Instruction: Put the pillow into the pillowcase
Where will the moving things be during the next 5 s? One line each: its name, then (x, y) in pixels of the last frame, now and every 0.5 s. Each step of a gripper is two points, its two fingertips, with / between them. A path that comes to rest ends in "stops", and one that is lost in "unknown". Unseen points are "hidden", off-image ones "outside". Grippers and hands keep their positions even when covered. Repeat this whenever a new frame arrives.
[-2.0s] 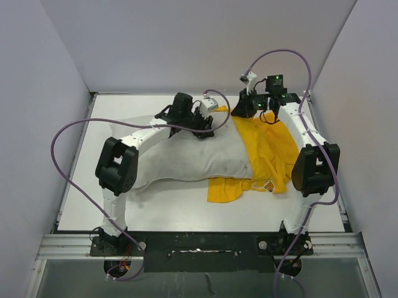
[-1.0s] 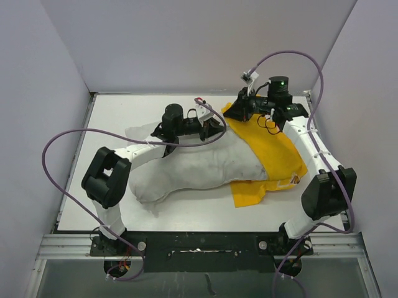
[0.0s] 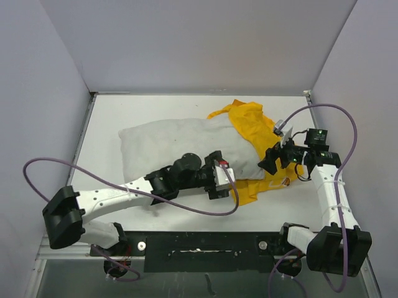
white pillow: (189, 154) (189, 153) (187, 149) (186, 146) (187, 147) (188, 147) (189, 145) (188, 138) (190, 141) (194, 152) (195, 153)
yellow pillowcase: (263, 149) (263, 148) (259, 141) (256, 133) (257, 136) (259, 139) (262, 137) (256, 131) (262, 135) (271, 149) (275, 154)
robot's left gripper: (226, 162)/(231, 187) (229, 158)/(230, 178) (230, 161)/(231, 162) (232, 145)/(233, 146) (234, 154)/(234, 155) (235, 146)/(235, 146) (237, 135)/(238, 135) (239, 127)/(240, 128) (238, 126)/(238, 127) (241, 159)/(244, 163) (218, 149)/(226, 158)
robot's right gripper: (258, 164)/(271, 150) (261, 171)/(270, 161) (269, 163)/(270, 162) (240, 136)/(240, 135) (252, 159)/(258, 149) (258, 170)/(268, 164) (251, 165)/(265, 165) (247, 148)/(248, 148) (226, 157)/(227, 156) (245, 187)/(244, 170) (260, 148)/(272, 131)

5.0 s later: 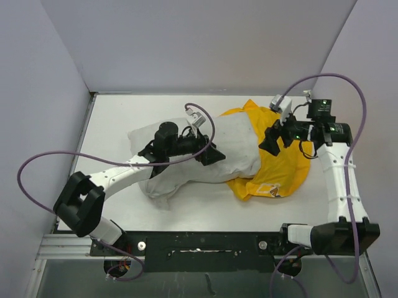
white pillow: (195, 153) (195, 155) (195, 158) (196, 160) (198, 161) (197, 160) (197, 158) (197, 156) stops
yellow pillowcase: (275, 154) (275, 154) (270, 152) (269, 151) (273, 151) (272, 150) (274, 147) (275, 143) (275, 144) (275, 146) (275, 149)
robot's left gripper: (216, 146)/(225, 156) (200, 122)/(217, 129) (212, 137)/(215, 138) (218, 143)/(219, 144) (206, 129)/(216, 141) (228, 162)/(234, 189) (226, 160)/(228, 180) (228, 162)/(229, 163) (229, 150)/(230, 151) (234, 163)/(235, 166) (199, 125)/(212, 136)
robot's right gripper: (259, 146)/(271, 129) (255, 131)/(265, 124) (255, 125)/(256, 124) (219, 125)/(220, 125) (239, 135)/(248, 125) (260, 164)/(272, 147) (265, 170)/(270, 166) (266, 155)/(267, 154) (239, 142)/(239, 140) (255, 162)/(259, 155) (253, 130)/(264, 115)

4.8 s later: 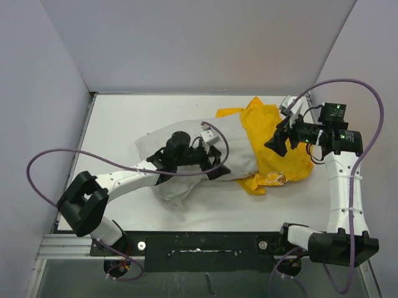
white pillow: (197, 155) (196, 153) (198, 153) (201, 158) (206, 170) (210, 177) (208, 178) (206, 182) (206, 191) (204, 188) (203, 188)
yellow pillowcase: (275, 147) (275, 151) (273, 143) (271, 136) (277, 147) (280, 154) (276, 155) (272, 153) (276, 148) (278, 155) (279, 155)
robot's left gripper: (221, 154)/(230, 170) (183, 110)/(200, 116) (212, 137)/(213, 137) (213, 124)/(213, 125) (220, 172)/(221, 173) (228, 180)/(228, 181) (229, 181)/(229, 182) (220, 153)/(220, 155) (214, 164)/(216, 176) (195, 104)/(205, 116) (227, 131)/(230, 138)
robot's right gripper: (264, 144)/(275, 127) (238, 127)/(248, 117) (238, 122)/(239, 121) (231, 122)/(232, 120) (258, 164)/(262, 152) (249, 141)/(260, 130) (258, 132)/(259, 131) (207, 131)/(207, 130) (241, 160)/(241, 159) (252, 149)/(252, 148) (251, 149)/(251, 148)

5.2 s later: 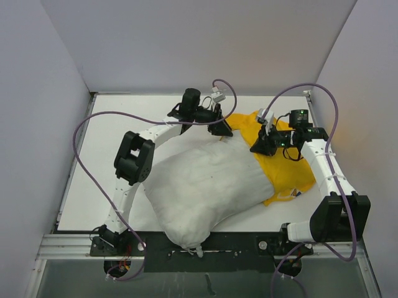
white pillow: (203, 188) (204, 188) (195, 181) (187, 184) (187, 188) (211, 186) (236, 184) (241, 184) (241, 184) (242, 181) (245, 175)
yellow pillowcase: (279, 155) (280, 156) (264, 138) (248, 127) (253, 127) (237, 122) (221, 117) (217, 115) stops
robot's left gripper: (231, 130)/(233, 134) (235, 134)/(236, 134) (202, 118)/(202, 118) (195, 131)/(195, 131) (200, 135)/(200, 136) (197, 140)/(197, 140) (180, 158)/(189, 159) (183, 148)/(195, 153) (178, 149)/(187, 149) (180, 146)/(185, 143) (195, 151)/(196, 150)
robot's right gripper: (251, 149)/(251, 148) (251, 140)/(251, 139) (225, 109)/(227, 106) (226, 163)/(221, 136) (211, 165)/(208, 157) (240, 150)/(240, 148) (243, 149)/(243, 147) (234, 162)/(231, 141) (206, 152)/(206, 131) (208, 145)/(210, 139) (218, 126)/(219, 125)

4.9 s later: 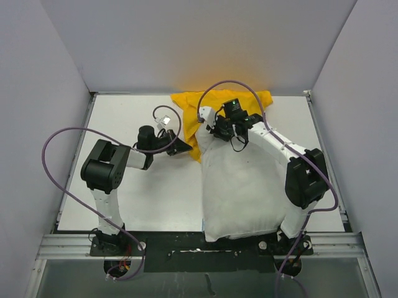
white pillow: (243, 179) (266, 169) (271, 169) (271, 169) (271, 169) (271, 161) (269, 152) (264, 148) (262, 146) (259, 140) (260, 149)
yellow pillowcase: (218, 115) (193, 128) (185, 132) (185, 132) (185, 132) (189, 140) (185, 158) (173, 182) (176, 180) (179, 142) (182, 139)
robot's left gripper: (192, 148)/(193, 148) (215, 167)/(216, 167) (196, 180)/(204, 184) (204, 132)/(218, 140) (211, 134)/(218, 139) (226, 141)/(227, 141) (228, 143)/(229, 143) (223, 160)/(224, 161) (224, 159)/(224, 160) (226, 102)/(226, 103) (218, 174)/(219, 175)
robot's right gripper: (216, 135)/(217, 133) (221, 134)/(222, 132) (234, 160)/(234, 136) (249, 149)/(260, 133) (250, 147)/(261, 133) (246, 142)/(247, 141) (233, 141)/(234, 140) (243, 148)/(242, 125) (231, 145)/(231, 143) (241, 109)/(242, 107) (236, 171)/(234, 155)

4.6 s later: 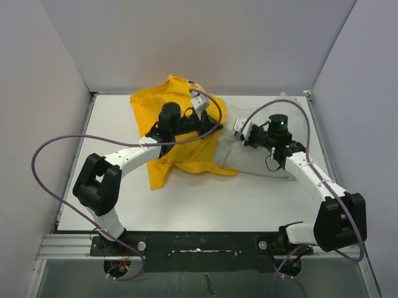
white pillow: (258, 138) (261, 154) (259, 163) (254, 169) (249, 175) (246, 177) (252, 147) (260, 107) (253, 146) (252, 138) (250, 131)
yellow pillowcase: (180, 129) (183, 142) (183, 149) (180, 153) (177, 157) (175, 158) (181, 134) (189, 105) (182, 141) (181, 141) (180, 136)
robot's left gripper: (223, 125)/(223, 126) (217, 175)/(218, 176) (214, 176)/(215, 177) (192, 153)/(197, 156) (202, 119)/(214, 124) (206, 129)/(209, 131) (229, 105)/(230, 105) (229, 123)/(230, 123) (226, 131)/(226, 131) (224, 112)/(228, 116) (189, 122)/(205, 127)
robot's right gripper: (237, 134)/(238, 132) (241, 161)/(241, 136) (245, 146)/(247, 136) (238, 149)/(239, 146) (237, 151)/(238, 149) (237, 151)/(238, 149) (240, 127)/(241, 125) (225, 135)/(226, 133) (227, 137)/(229, 133) (239, 137)/(242, 112) (240, 170)/(237, 145)

